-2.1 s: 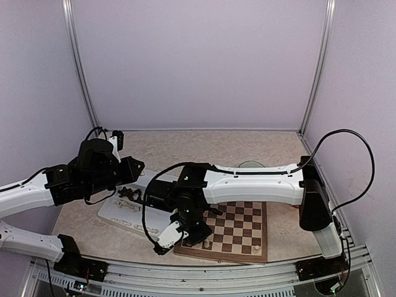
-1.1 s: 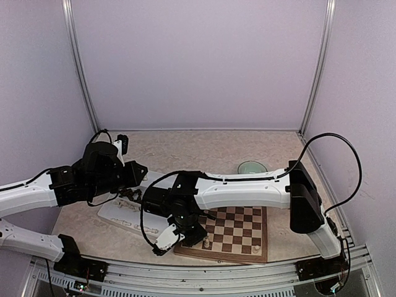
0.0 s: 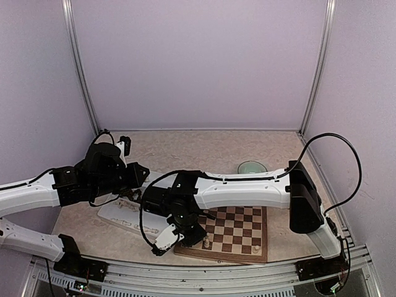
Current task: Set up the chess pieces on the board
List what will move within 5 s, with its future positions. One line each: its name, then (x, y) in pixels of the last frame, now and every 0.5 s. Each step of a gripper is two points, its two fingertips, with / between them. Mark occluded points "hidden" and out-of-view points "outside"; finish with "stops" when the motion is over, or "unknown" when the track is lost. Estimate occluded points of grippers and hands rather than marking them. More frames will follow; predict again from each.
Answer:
white chess knight: (147, 179) (157, 175) (192, 166) hidden hidden (202, 161) (203, 165) (211, 179) (225, 201) hidden hidden
robot's left gripper: (145, 172)/(148, 171) (157, 168)/(159, 167) (194, 156)/(197, 156) (204, 151)/(207, 151) (200, 147)/(211, 149) (197, 146)/(206, 147) (205, 160)/(208, 160) (202, 161)/(205, 161) (230, 194)/(232, 196) (248, 233)/(250, 236) (252, 240)/(253, 242)
robot's right gripper: (190, 244)/(184, 238) (191, 188)/(187, 177) (207, 170)/(206, 162) (204, 164)/(201, 159) (203, 163)/(202, 161) (202, 169)/(202, 166) (203, 172)/(203, 169) (223, 168)/(220, 159) (259, 168)/(260, 161) stops

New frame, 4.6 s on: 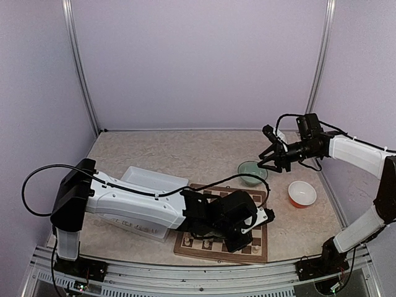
robot's left gripper: (249, 237)/(250, 240) (253, 240)/(254, 242) (250, 243)/(251, 246) (253, 242)/(254, 245) (253, 242)/(254, 245) (253, 242)/(254, 245) (250, 241)/(253, 246) (249, 213)/(257, 224) (139, 189)/(149, 189) (123, 197)/(131, 192) (129, 200)/(134, 196)

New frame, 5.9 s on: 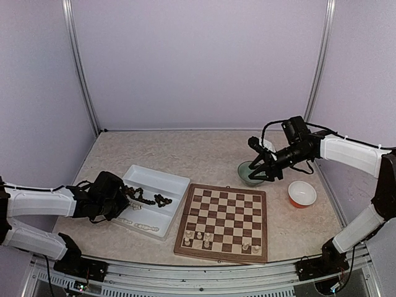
white chess bishop: (129, 204) (131, 204) (132, 204) hidden (182, 207) (197, 210) (198, 210) (190, 200) (177, 165) (174, 131) (173, 135)
white chess pawn: hidden hidden hidden hidden (182, 193) (199, 196) (199, 197) (206, 190) (213, 192) (215, 225) (216, 230)
robot's left gripper: (122, 206)/(127, 200) (126, 204)/(130, 200) (125, 205)/(128, 203) (138, 193)/(142, 192) (180, 196)/(183, 198) (196, 202)/(199, 204) (198, 201)/(201, 203) (196, 201)/(198, 204) (172, 157)/(175, 158) (170, 126)/(173, 125) (167, 130)/(169, 129)
robot's right gripper: (250, 177)/(250, 168) (247, 183)/(247, 174) (246, 183)/(246, 175) (241, 174)/(241, 166) (207, 187)/(205, 184) (202, 192)/(198, 191) (200, 195)/(198, 195) (205, 181)/(204, 181) (215, 193)/(214, 191) (215, 225)/(214, 223) (216, 230)/(215, 228)

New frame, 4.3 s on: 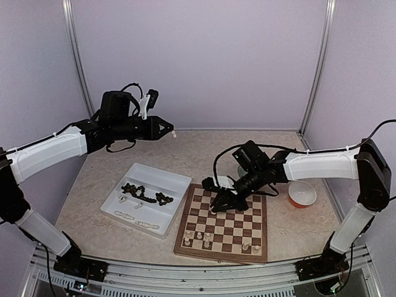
white chess bishop: (174, 134) (173, 134) (177, 139) (184, 145) (192, 151) (197, 153) (200, 152) (201, 144) (201, 143) (203, 143) (206, 149)
white chess pawn: (213, 211) (216, 228) (216, 232) (217, 234) stops
robot's left gripper: (169, 128)/(172, 128) (171, 127)/(173, 126) (164, 125)/(167, 125) (164, 126)/(167, 125) (177, 137)/(179, 137) (205, 173)/(208, 173) (195, 150)/(197, 147) (195, 143)/(196, 140) (196, 142)/(196, 139) (197, 144)/(198, 141) (192, 141)/(196, 135)
robot's right gripper: (213, 210)/(212, 208) (216, 228)/(215, 226) (217, 236)/(216, 234) (219, 239)/(216, 234) (219, 219)/(216, 210) (226, 172)/(226, 163) (212, 153)/(215, 143) (202, 152)/(205, 142) (202, 148)/(204, 141) (201, 146)/(203, 142) (209, 148)/(210, 145)

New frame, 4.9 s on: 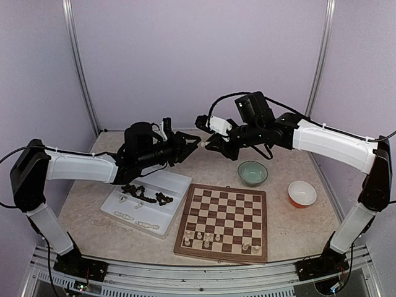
white chess bishop: (204, 144) (221, 181) (228, 229) (229, 241) (232, 245) (235, 246) stops
robot's left gripper: (195, 145)/(199, 139) (152, 93)/(174, 88) (138, 122)/(161, 125) (137, 122)/(159, 125) (137, 122)/(159, 125) (138, 123)/(159, 126) (139, 122)/(160, 126) (139, 123)/(160, 126) (140, 137)/(153, 136) (128, 177)/(140, 176) (134, 200)/(143, 200)
robot's right gripper: (207, 147)/(208, 144) (224, 184)/(224, 180) (232, 231)/(230, 228) (234, 244)/(232, 241) (234, 246)/(232, 243) (238, 247)/(236, 244) (240, 250)/(236, 243) (232, 242)/(227, 235) (243, 167)/(244, 155) (253, 163)/(264, 146) (250, 165)/(257, 150)

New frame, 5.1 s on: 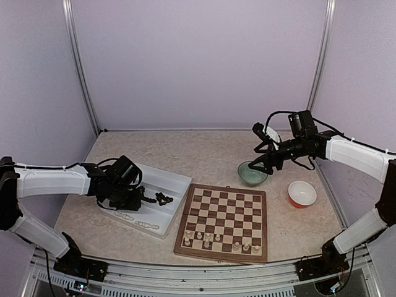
robot's left gripper: (132, 204)/(140, 205) (134, 205)/(143, 206) (142, 207)/(147, 208) (150, 195)/(154, 195) (172, 143)/(175, 140) (181, 134)/(182, 131) (183, 136)/(184, 132) (183, 138)/(185, 134) (186, 139)/(188, 136) stops
robot's right gripper: (250, 166)/(256, 151) (249, 169)/(254, 154) (248, 172)/(252, 157) (241, 177)/(243, 163) (214, 130)/(219, 118) (186, 143)/(190, 130) (184, 138)/(189, 126) (184, 143)/(188, 129) (184, 151)/(188, 138) (187, 146)/(190, 139) (191, 141)/(193, 139)

